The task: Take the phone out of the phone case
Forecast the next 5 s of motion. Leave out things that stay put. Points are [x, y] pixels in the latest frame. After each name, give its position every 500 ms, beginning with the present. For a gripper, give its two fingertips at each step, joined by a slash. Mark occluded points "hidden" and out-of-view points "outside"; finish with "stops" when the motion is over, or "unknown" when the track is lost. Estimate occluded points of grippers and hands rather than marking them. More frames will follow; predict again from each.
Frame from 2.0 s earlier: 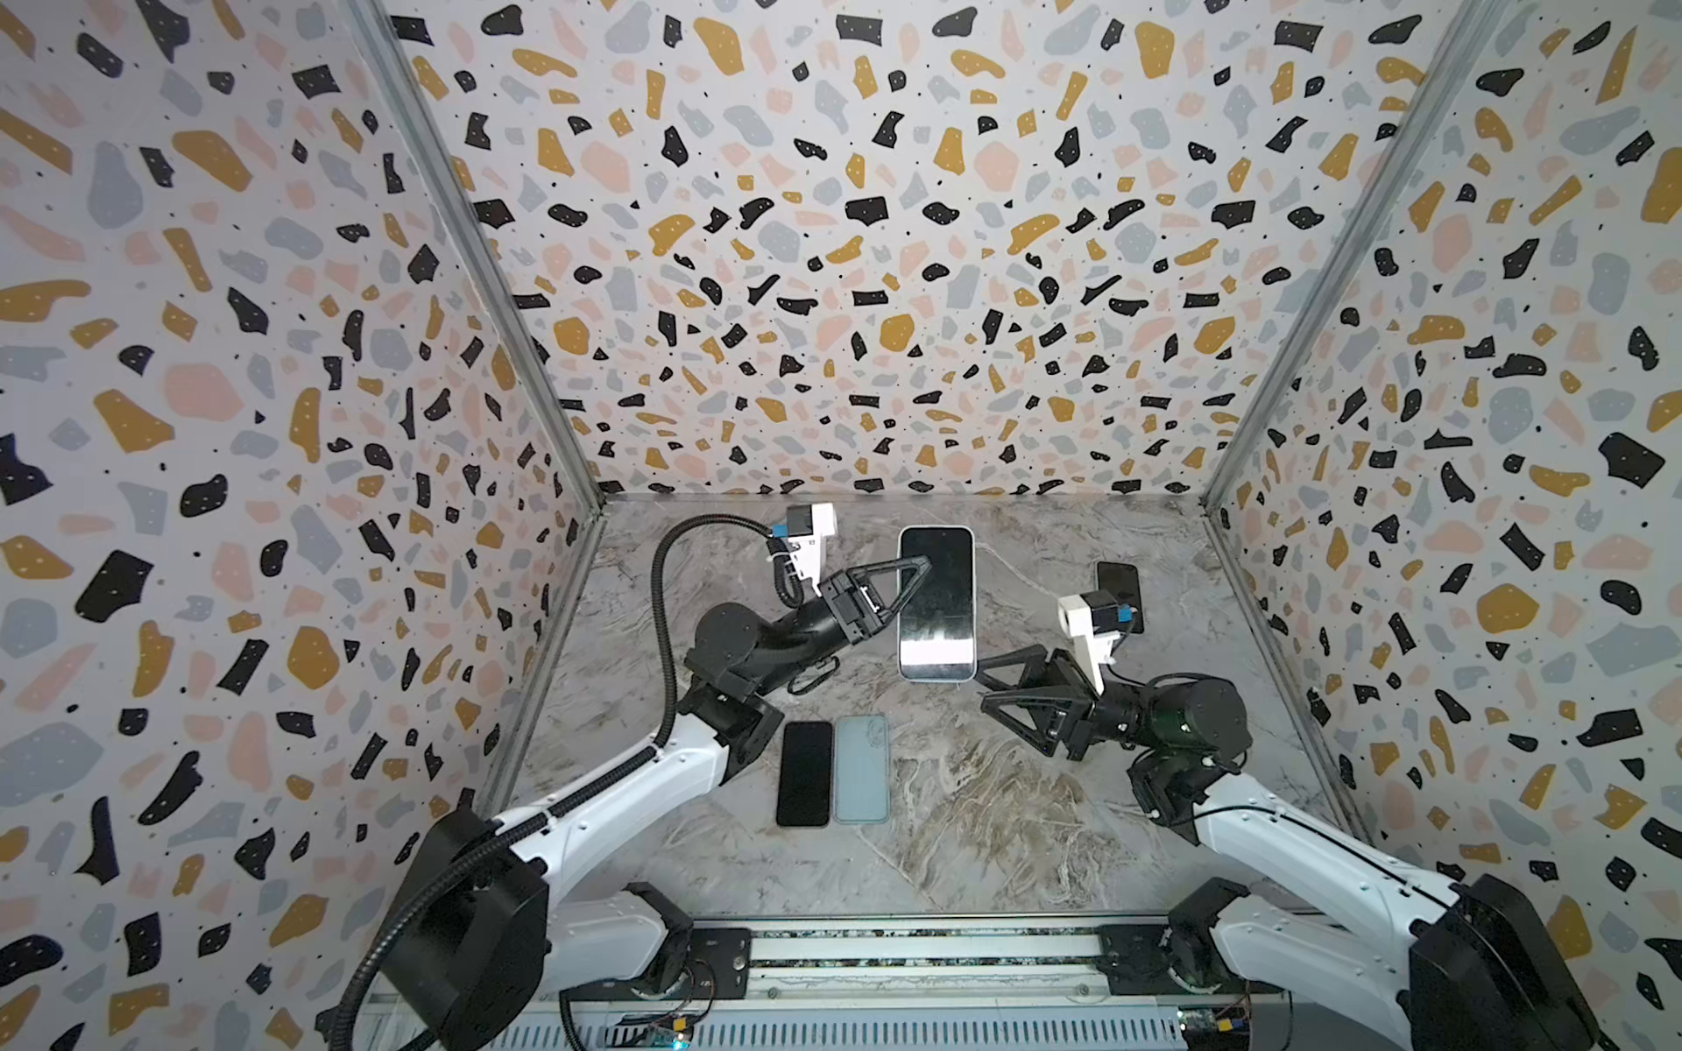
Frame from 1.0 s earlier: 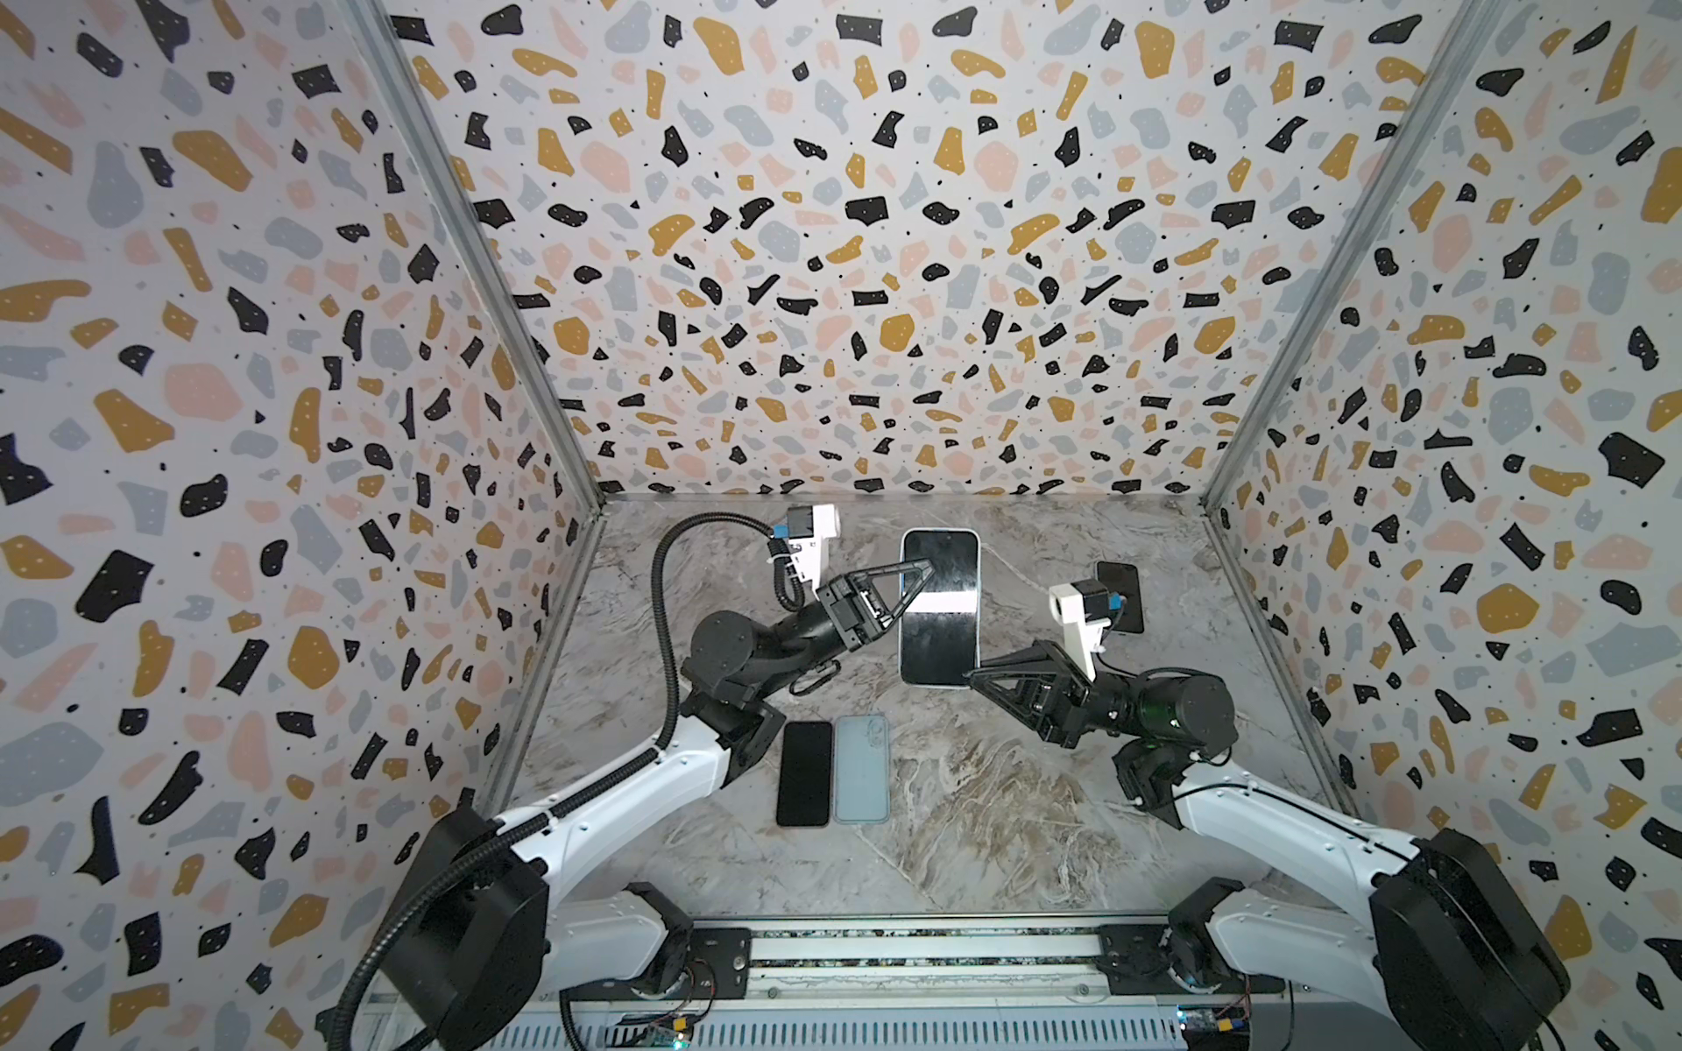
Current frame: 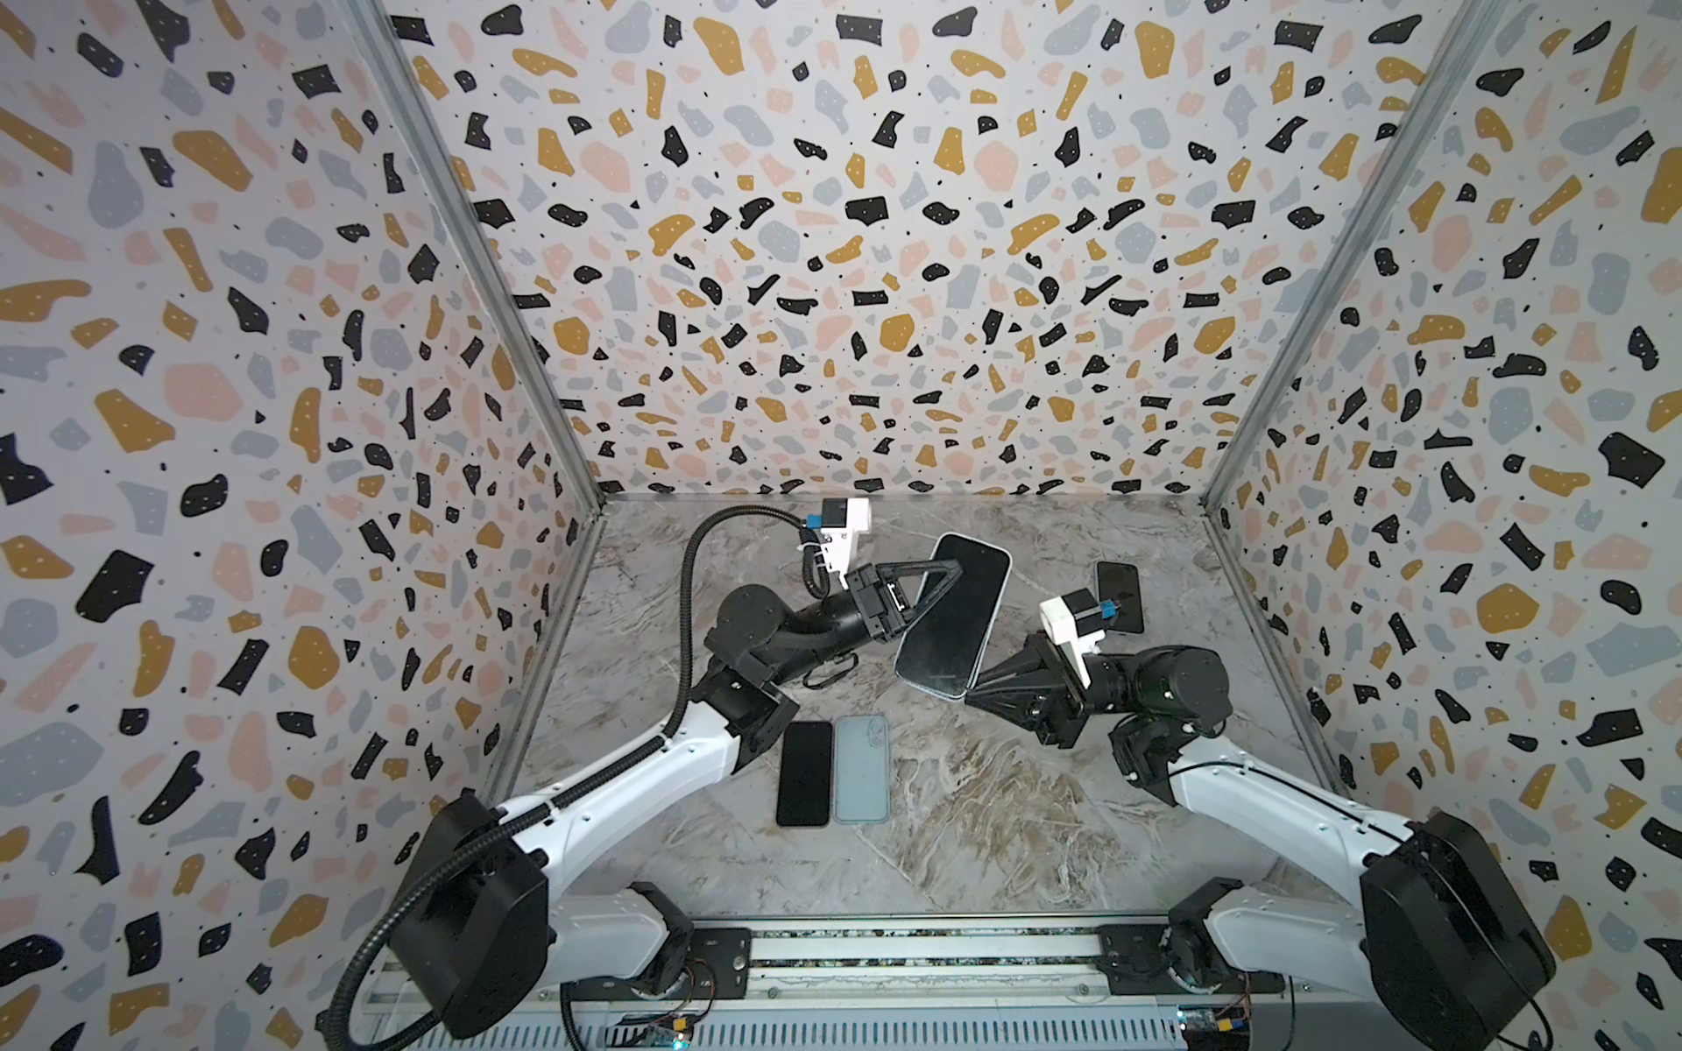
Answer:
robot's right gripper: [965, 695]/[962, 688] [963, 673]/[962, 668] [974, 668]/[972, 651] [992, 717]/[986, 691] [958, 708]/[953, 692] [954, 693]/[946, 679] [946, 698]/[937, 684] [942, 697]/[934, 685] [945, 688]/[938, 678] [949, 673]/[942, 667] [951, 674]/[949, 673]

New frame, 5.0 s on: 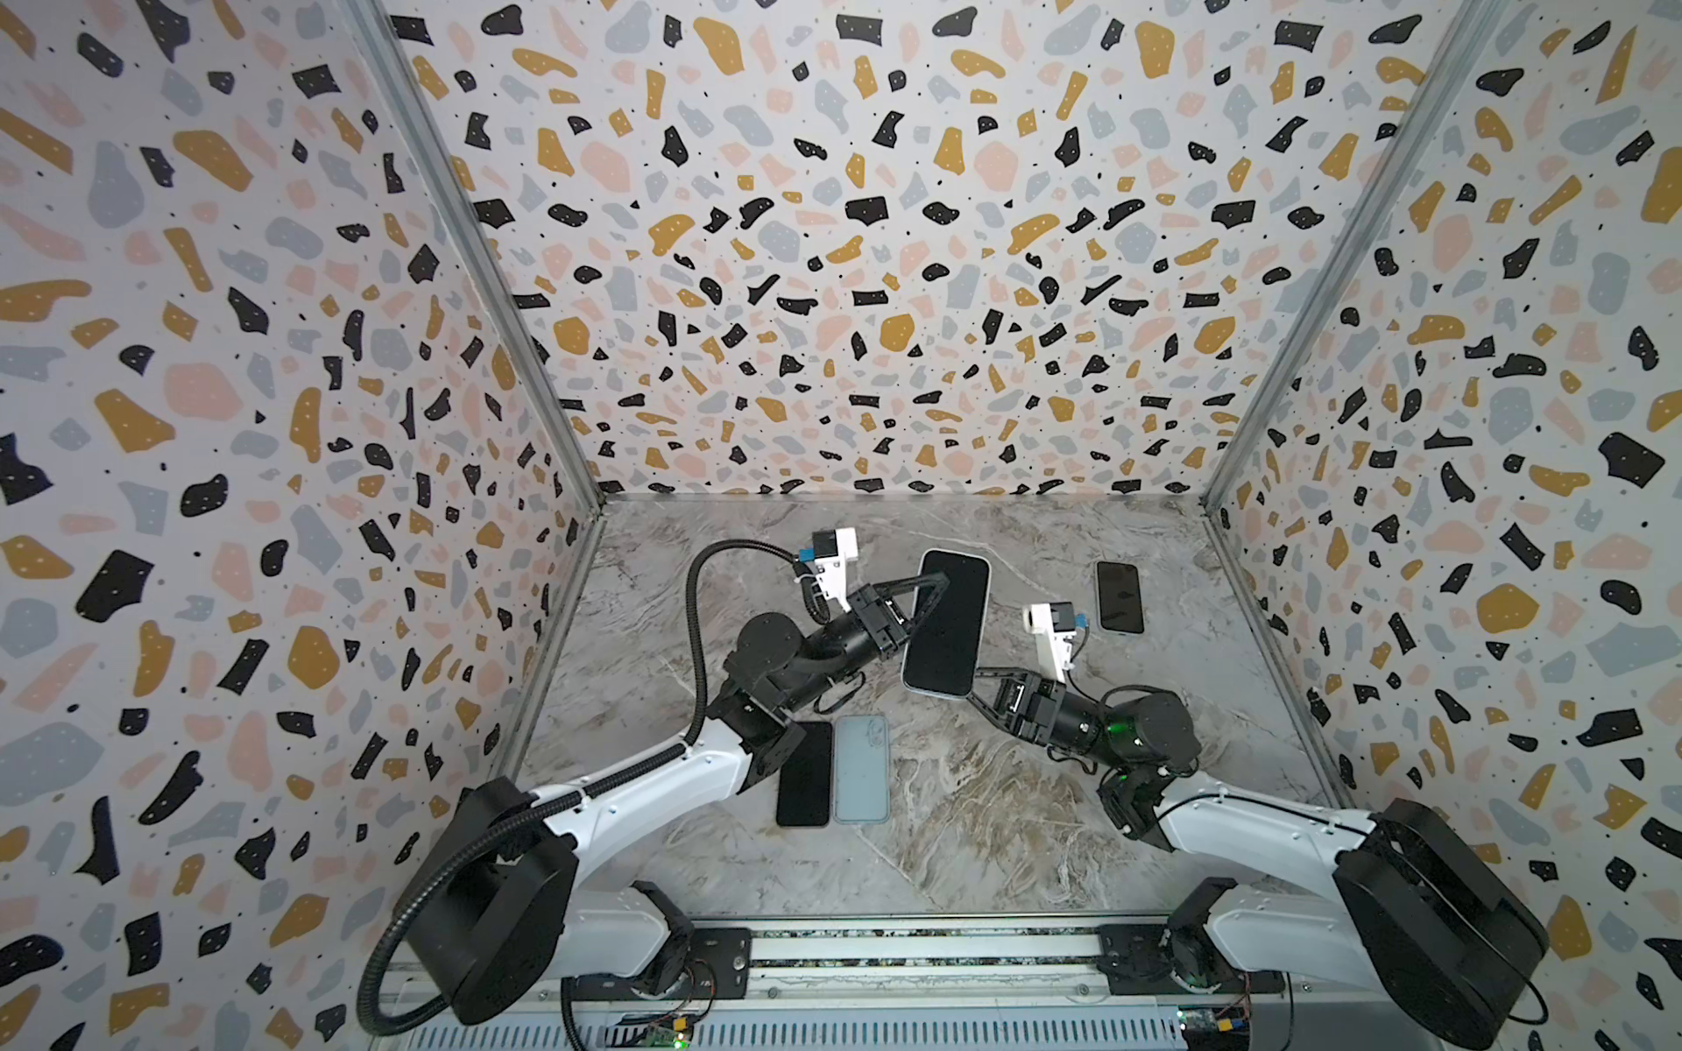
black phone: [946, 623] [956, 633] [965, 644] [971, 650] stops
light blue phone case: [946, 623] [956, 635] [965, 647] [971, 652] [974, 654] stops
robot's left gripper: [947, 584]/[947, 582] [949, 608]/[958, 598] [908, 600]/[941, 596] [890, 571]/[966, 614] [957, 680]/[995, 761] [960, 682]/[981, 746] [955, 670]/[975, 726] [959, 661]/[975, 709] [964, 652]/[976, 692] [971, 656]/[979, 684] [979, 667]/[982, 679]
robot's right gripper: [951, 675]/[950, 674] [963, 686]/[961, 686] [976, 693]/[974, 693] stops

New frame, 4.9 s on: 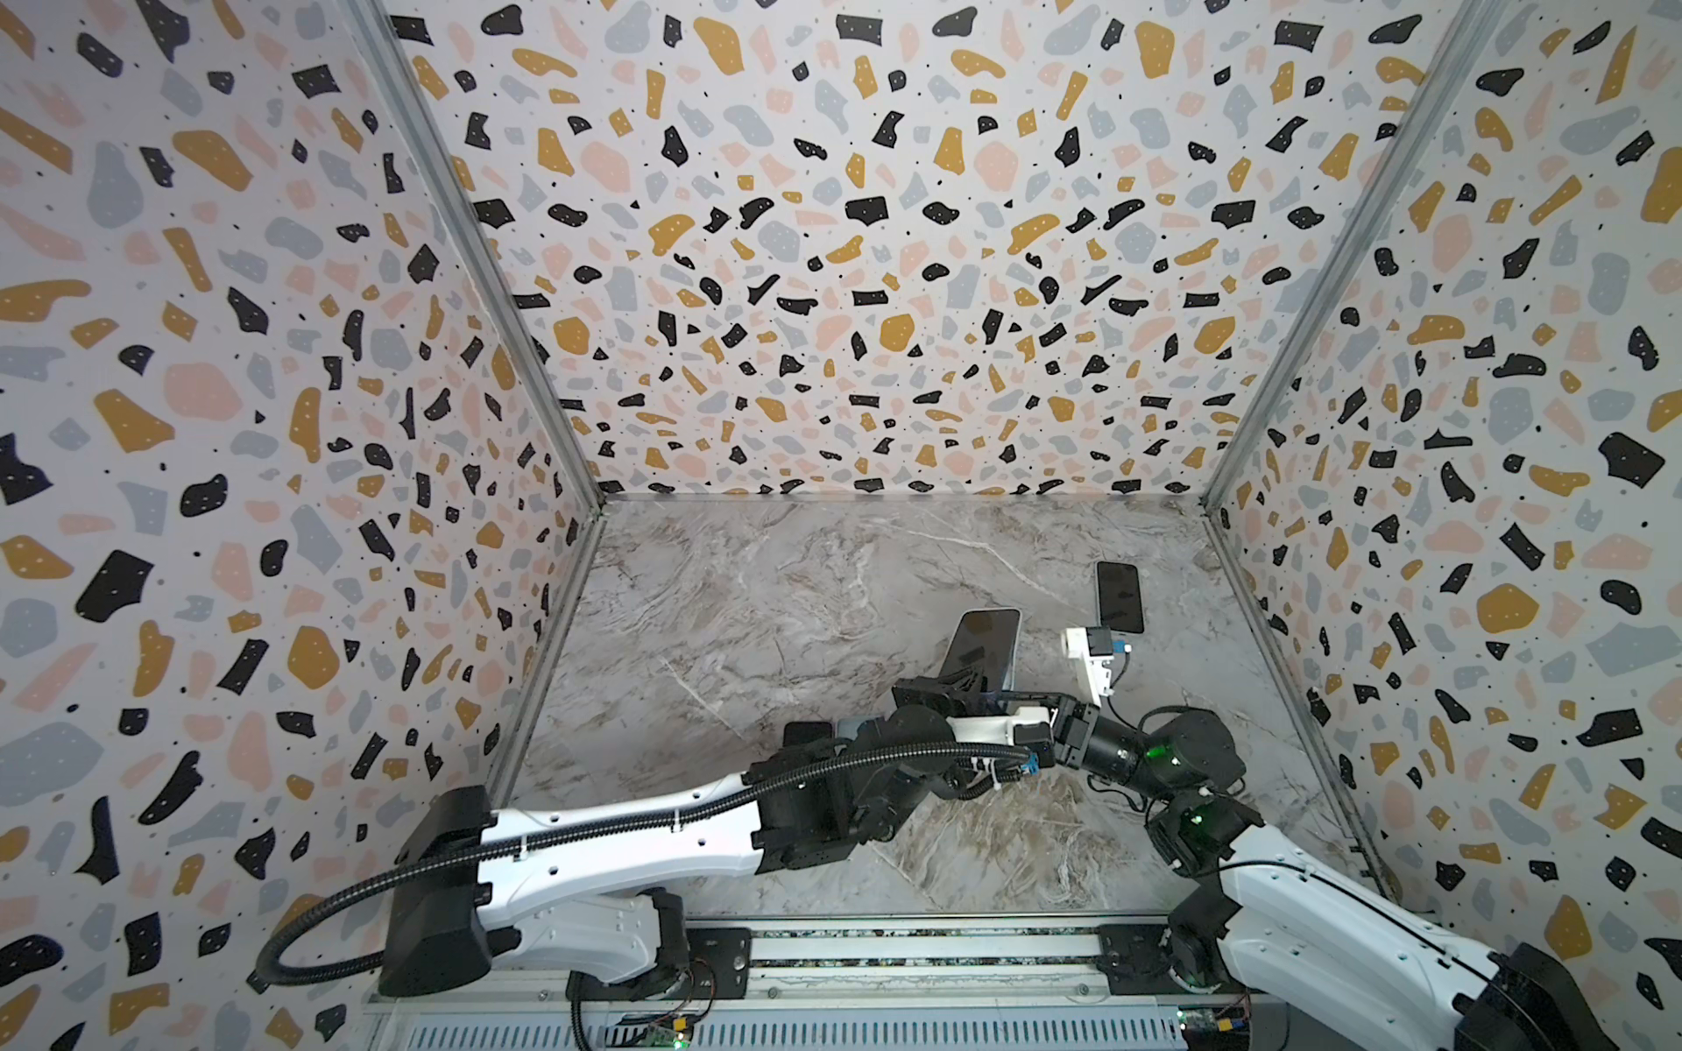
black phone: [978, 660] [980, 660] [967, 651] [953, 648] [936, 707] [929, 753] [922, 772] [921, 771] stops
light blue phone case: [978, 665] [983, 665] [984, 670] [986, 677] [993, 707] [987, 734] [982, 751] [979, 760] stops
robot's left gripper: [978, 666]/[981, 680] [984, 664]/[986, 671] [977, 647]/[981, 654] [955, 646]/[958, 653] [943, 710]/[945, 716] [941, 759]/[942, 765] [936, 776]/[936, 782] [936, 776]/[936, 783] [930, 788]/[932, 807] [925, 778]/[930, 818] [920, 770]/[929, 817]
robot's right gripper: [985, 699]/[984, 699] [988, 699]/[987, 699] [990, 703]/[989, 703] [988, 729]/[989, 730] [1001, 760]/[1002, 761] [996, 787]/[999, 789] [994, 796]/[997, 798] stops

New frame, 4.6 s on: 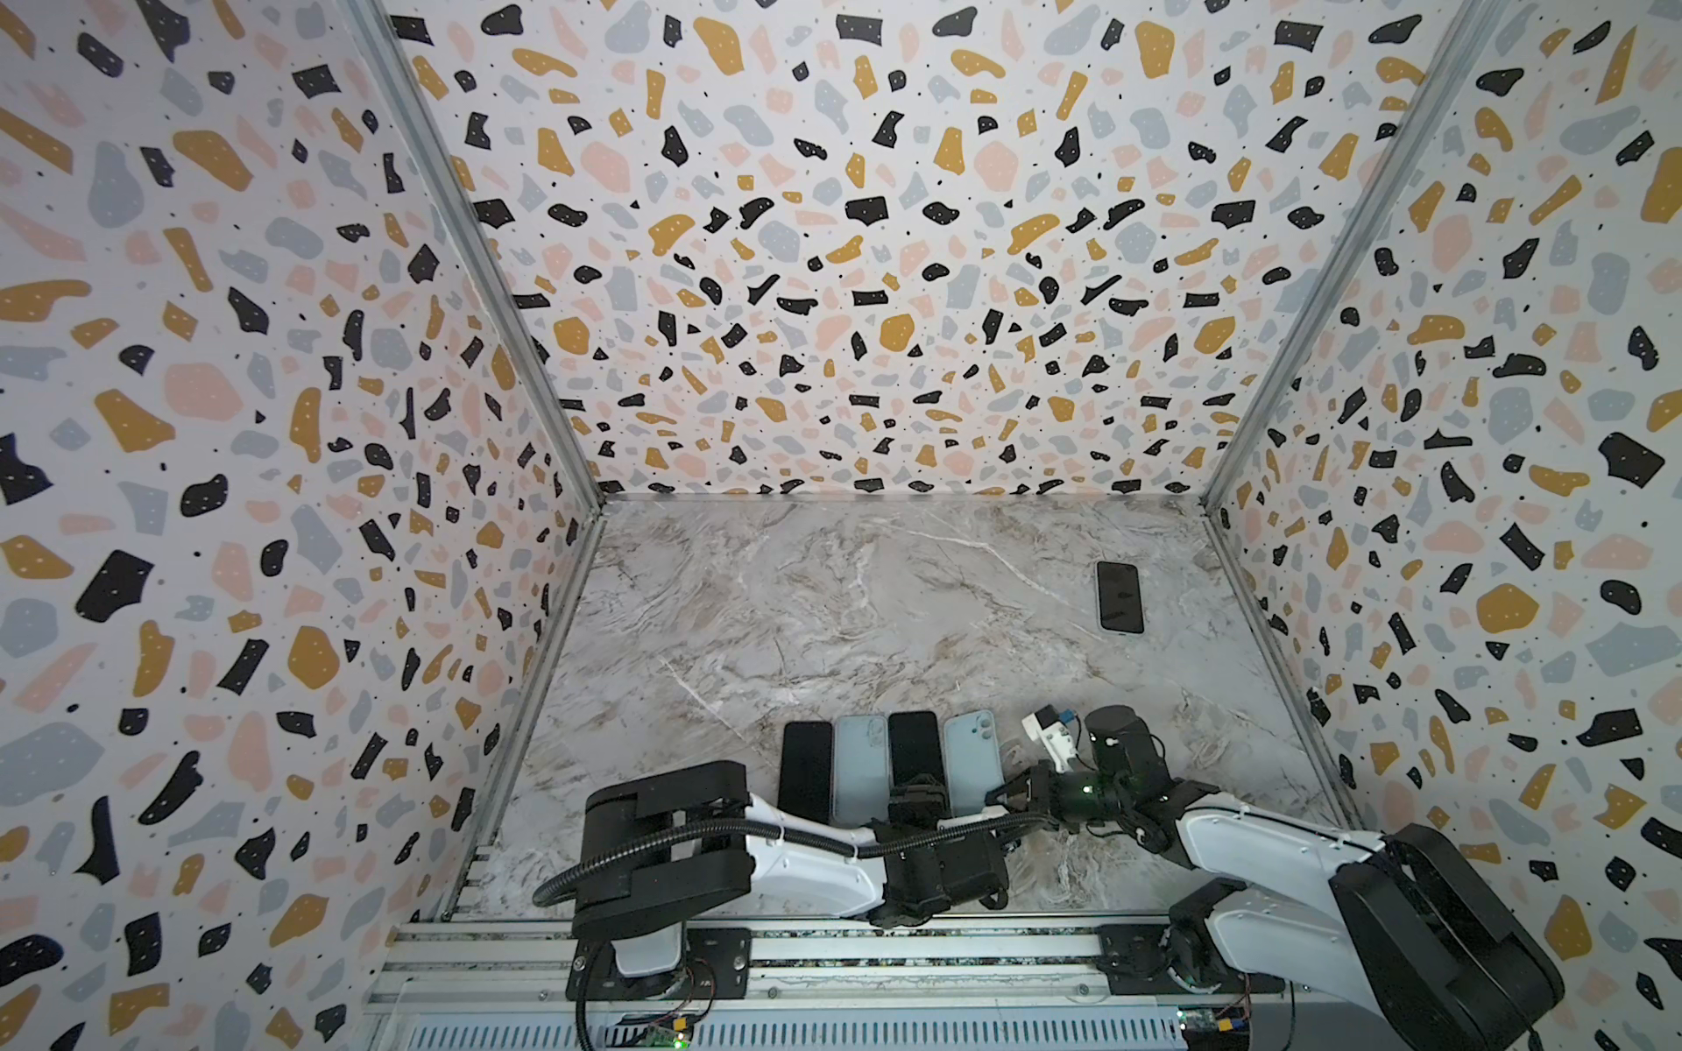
black phone: [915, 759] [916, 759] [917, 759] [917, 759] [914, 759] [901, 761] [881, 764] [864, 768] stops
light blue phone case: [972, 762] [972, 763] [972, 765] [969, 753] [965, 751] [954, 753] [933, 758] [917, 763] stops
light blue phone case: [862, 767] [862, 767] [862, 767] hidden [860, 767] [849, 769] [828, 772] [811, 775] stops
robot's left gripper: [925, 777]/[930, 818] [921, 758]/[936, 811] [888, 697]/[944, 756] [818, 655]/[903, 694] [801, 659]/[887, 693] [797, 658]/[883, 691] [792, 658]/[879, 689] stops
robot's right gripper: [988, 801]/[991, 803] [988, 801]/[991, 803] [988, 802]/[991, 804] [982, 787]/[986, 789] [976, 788]/[980, 790] [965, 794]/[968, 795] [949, 803]/[953, 805] [928, 804]/[932, 806] [905, 790]/[933, 801] [909, 790]/[948, 800] [911, 793]/[952, 802]

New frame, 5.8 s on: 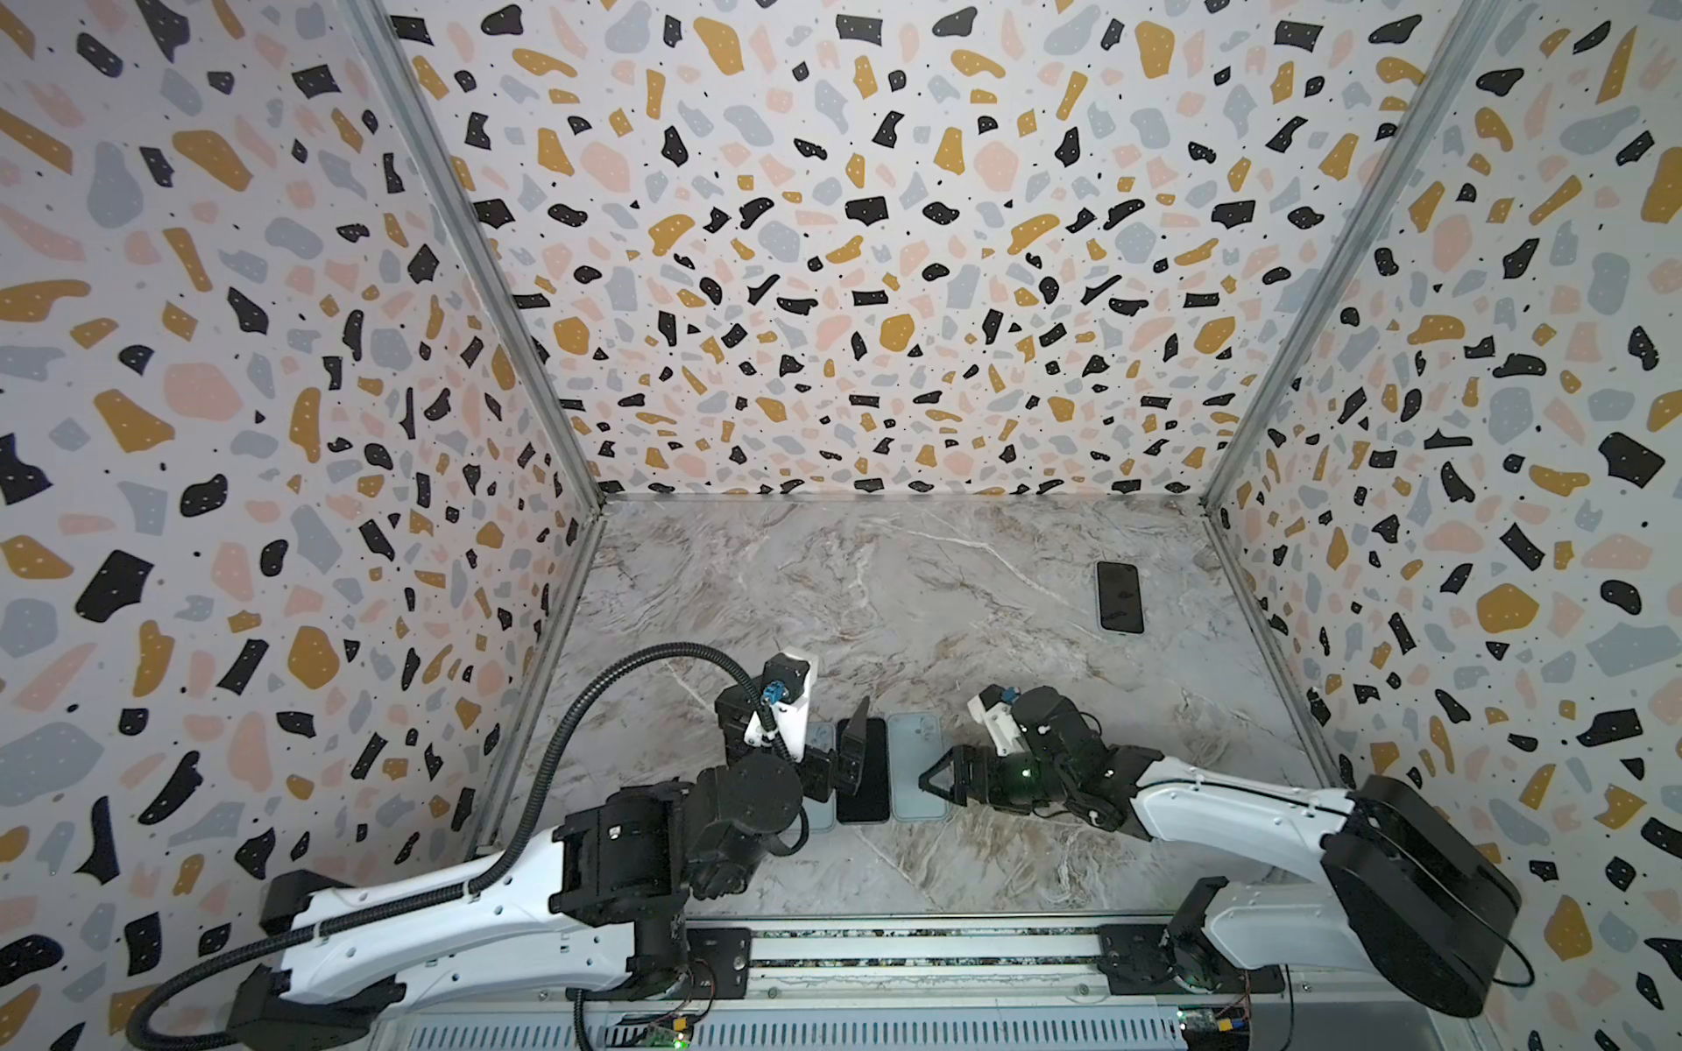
black phone in pale case: [1120, 596] [1120, 596] [1120, 596] [1120, 596] [1120, 596] [1120, 596] [1120, 596] [1118, 599] [1110, 612] [1071, 623] [1013, 626]
robot's left gripper: [780, 672]/[866, 701] [786, 691]/[866, 711] [806, 684]/[880, 699] [831, 673]/[902, 691] [833, 670]/[903, 687] [827, 665]/[898, 679] [826, 664]/[897, 678] [831, 663]/[900, 676] [870, 649]/[932, 649] [917, 644]/[966, 628] [947, 650]/[983, 623]
robot's right gripper: [922, 782]/[965, 791] [1016, 677]/[1080, 682] [1106, 620]/[1175, 630] [1097, 604]/[1157, 609] [1092, 604]/[1148, 609] [1094, 604]/[1144, 609] [1098, 599]/[1141, 604] [1098, 597]/[1140, 603] [1093, 617]/[1136, 623] [1055, 623]/[1096, 624] [989, 637]/[1026, 627]

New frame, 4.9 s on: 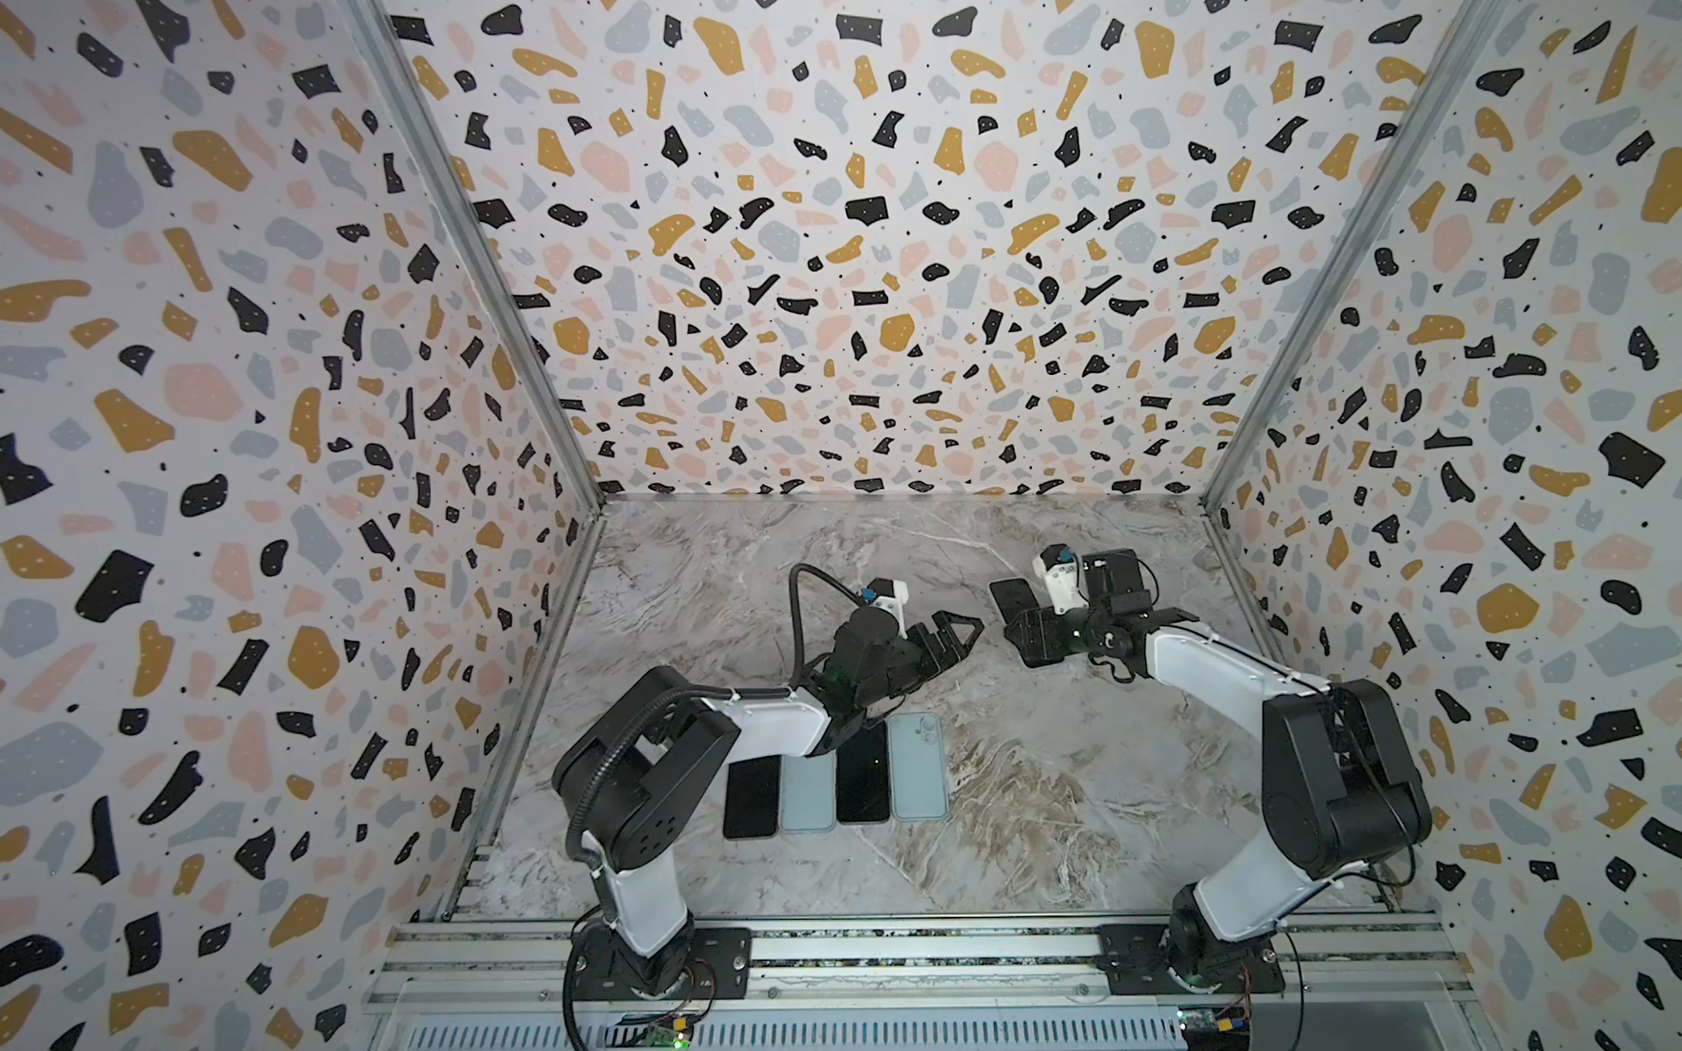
black phone in pale case: [1025, 623] [980, 636] [978, 638] [976, 642] [975, 646] [951, 636] [924, 599] [893, 586] [900, 597] [907, 608] [909, 611]
robot's left gripper: [942, 652]/[981, 627] [950, 643]/[977, 616] [954, 634]/[971, 614] [955, 633]/[963, 623] [956, 634]/[959, 630] [928, 622]/[931, 618] [896, 580]/[898, 578] [854, 569]/[854, 570] [862, 582]/[863, 582] stops
robot's right gripper: [1006, 632]/[1044, 624] [969, 651]/[1003, 637] [962, 657]/[995, 643] [958, 662]/[991, 648] [962, 665]/[995, 650] [981, 646]/[1015, 629] [1016, 668]/[1032, 645] [990, 740]/[982, 697] [942, 739]/[937, 701] [934, 714]/[931, 686] [931, 704]/[929, 683]

